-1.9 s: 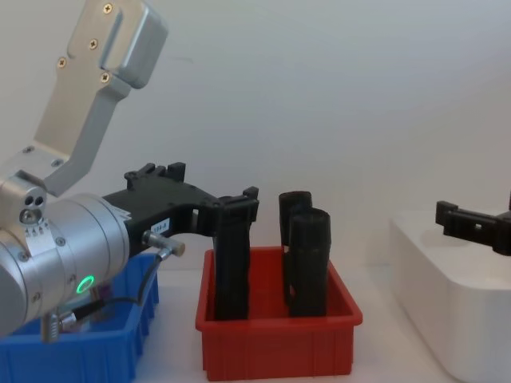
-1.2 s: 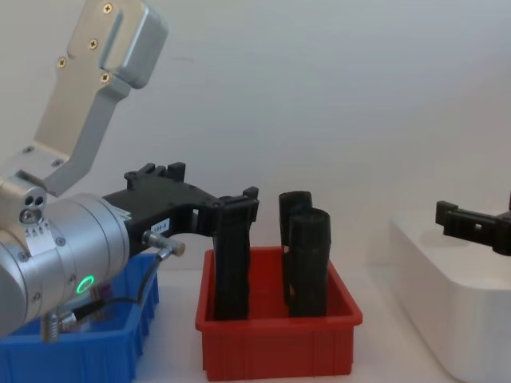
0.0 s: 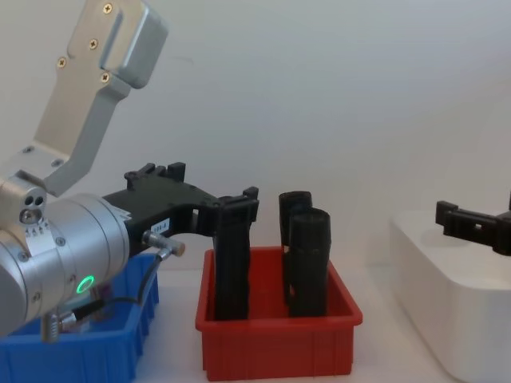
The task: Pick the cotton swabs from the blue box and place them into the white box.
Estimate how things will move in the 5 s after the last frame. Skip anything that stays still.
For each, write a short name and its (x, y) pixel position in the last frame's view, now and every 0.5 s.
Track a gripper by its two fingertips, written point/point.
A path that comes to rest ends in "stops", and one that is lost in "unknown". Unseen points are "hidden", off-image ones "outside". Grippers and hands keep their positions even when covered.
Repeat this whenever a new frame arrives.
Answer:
clear swab jar with light blue lid: (70, 321) (70, 321) (70, 321) (70, 321) (70, 321) (70, 321) (70, 321) (70, 321) (70, 321) (68, 320) (76, 297)
left gripper: (253, 203)/(180, 175) (253, 203)/(180, 175) (237, 199)/(167, 174) (199, 203)/(133, 185) (160, 222)/(95, 210) (136, 242)/(73, 234) (117, 261)/(54, 255) (97, 280)/(35, 277) (97, 286)/(35, 284) (93, 293)/(39, 292) (101, 271)/(53, 269)

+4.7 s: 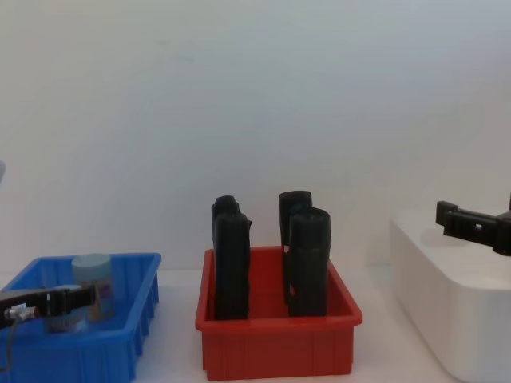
clear swab jar with light blue lid: (66, 320) (83, 282) (100, 243) (154, 197) (206, 175) (232, 166) (241, 162) stops
left gripper: (91, 296)/(42, 295) (108, 255)/(61, 252) (125, 213)/(80, 209) (178, 165)/(136, 163) (233, 136)/(190, 136) (259, 125)/(216, 126) (268, 121)/(225, 122) stops
right gripper: (442, 214)/(509, 201) (442, 214)/(509, 201) (442, 214)/(509, 201) (442, 214)/(509, 201) (442, 214)/(509, 201) (441, 214)/(509, 201) (428, 208)/(499, 194) (380, 199)/(451, 181) (309, 197)/(377, 175) (254, 195)/(324, 171) (228, 194)/(297, 170)

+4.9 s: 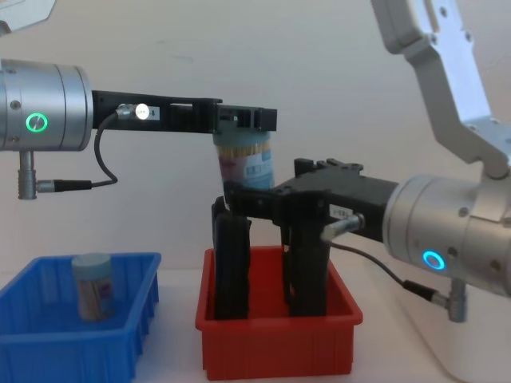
clear swab jar with light blue lid: (244, 160) (243, 160) (242, 160) (243, 160) (254, 158) (306, 153) (386, 149) (448, 163) (487, 190) (498, 227) (501, 303)
left gripper: (271, 120)/(228, 120) (271, 120)/(227, 120) (271, 120)/(227, 120) (274, 120)/(219, 120) (279, 120)/(209, 119) stops
right gripper: (229, 195)/(300, 170) (223, 191)/(286, 170) (217, 187)/(272, 171) (215, 185)/(267, 170) (226, 183)/(278, 168) (278, 178)/(332, 165) (356, 173)/(410, 162) (419, 185)/(467, 176) (459, 208)/(499, 199) (468, 225)/(509, 217) (456, 230)/(509, 223)

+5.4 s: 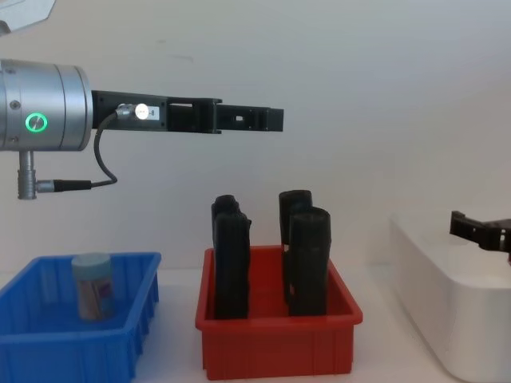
left gripper: (279, 120)/(209, 119) (274, 141)/(208, 133) (270, 162)/(207, 147) (263, 184)/(198, 163) (256, 199)/(185, 172) (253, 203)/(180, 174) stops
right gripper: (455, 223)/(509, 219) (457, 219)/(509, 213) (458, 215)/(509, 207) (454, 214)/(509, 203) (444, 214)/(509, 201) (441, 214)/(509, 201) (439, 214)/(509, 202) (419, 223)/(488, 209) (395, 234)/(459, 218) (360, 236)/(420, 219) (321, 238)/(380, 218)

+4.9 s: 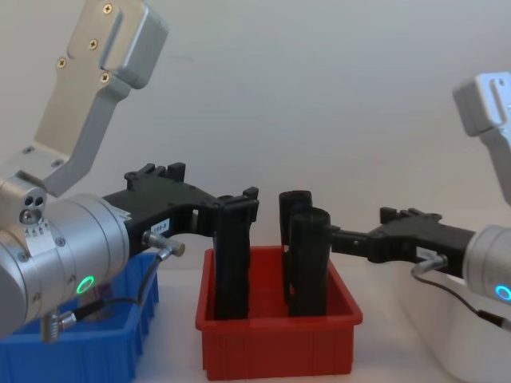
black roll of garbage bags: (308, 278) (308, 278) (308, 278) (308, 278) (308, 269) (324, 226) (371, 176) (434, 160) (446, 225) (459, 290) (462, 304)
right gripper: (326, 237)/(386, 218) (302, 240)/(355, 220) (296, 248)/(339, 230) (291, 253)/(325, 238) (292, 245)/(324, 230) (310, 203)/(344, 190) (356, 147)/(394, 141) (420, 117)/(465, 115) (434, 126)/(486, 125) (447, 135)/(507, 135) (450, 138)/(509, 138)

